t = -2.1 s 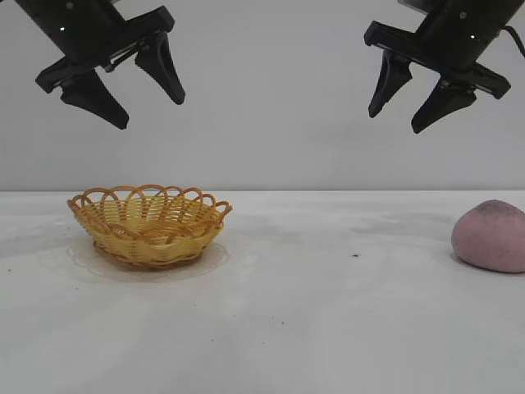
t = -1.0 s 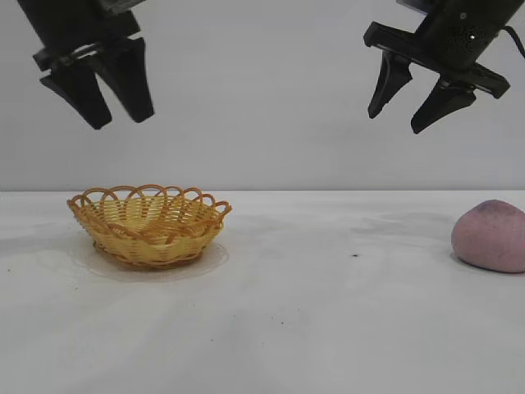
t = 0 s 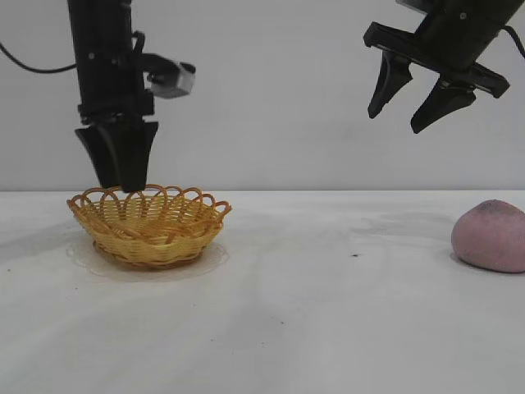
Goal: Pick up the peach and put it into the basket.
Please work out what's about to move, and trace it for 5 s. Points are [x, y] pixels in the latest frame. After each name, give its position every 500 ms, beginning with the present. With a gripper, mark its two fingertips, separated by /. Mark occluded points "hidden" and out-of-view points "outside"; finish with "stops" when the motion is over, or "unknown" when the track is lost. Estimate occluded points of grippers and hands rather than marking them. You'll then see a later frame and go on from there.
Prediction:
yellow wicker basket: [149, 226] [153, 224] [183, 205] [250, 133] [285, 185] [297, 224] [294, 228] stops
left gripper: [110, 186]/[134, 190] [103, 202]/[125, 217] [124, 188]/[136, 191] [171, 131]/[183, 119] [198, 187]/[209, 174] [201, 233]/[229, 215] [168, 222]/[229, 199] [103, 173]/[160, 173] outside outside outside

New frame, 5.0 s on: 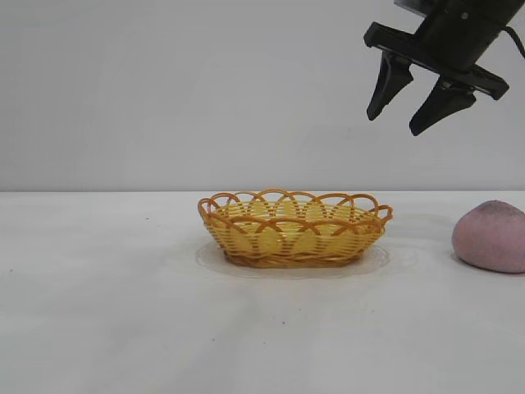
pink peach: [493, 237] [493, 237] [493, 237] [493, 237] [493, 237] [493, 237] [493, 237] [493, 237] [479, 224] [373, 143] [290, 184]
right gripper: [370, 118]/[413, 134] [369, 118]/[412, 134] [368, 115]/[412, 130] [382, 83]/[425, 95] [415, 69]/[458, 77] [445, 95]/[491, 101] [465, 147]/[514, 151] [478, 218]/[523, 214] [476, 210]/[500, 203] [372, 130]/[393, 122] [288, 168]/[311, 163]

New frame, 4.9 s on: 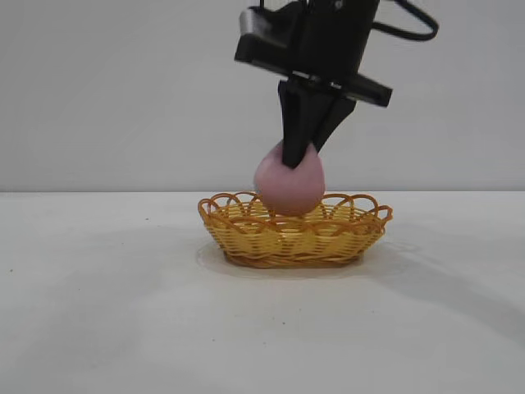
pink peach: [290, 179] [290, 211] [290, 218] stops
right gripper: [290, 166]/[309, 159] [277, 181]/[320, 184] [294, 154]/[351, 157] [351, 142]/[409, 140] outside outside outside outside outside outside outside

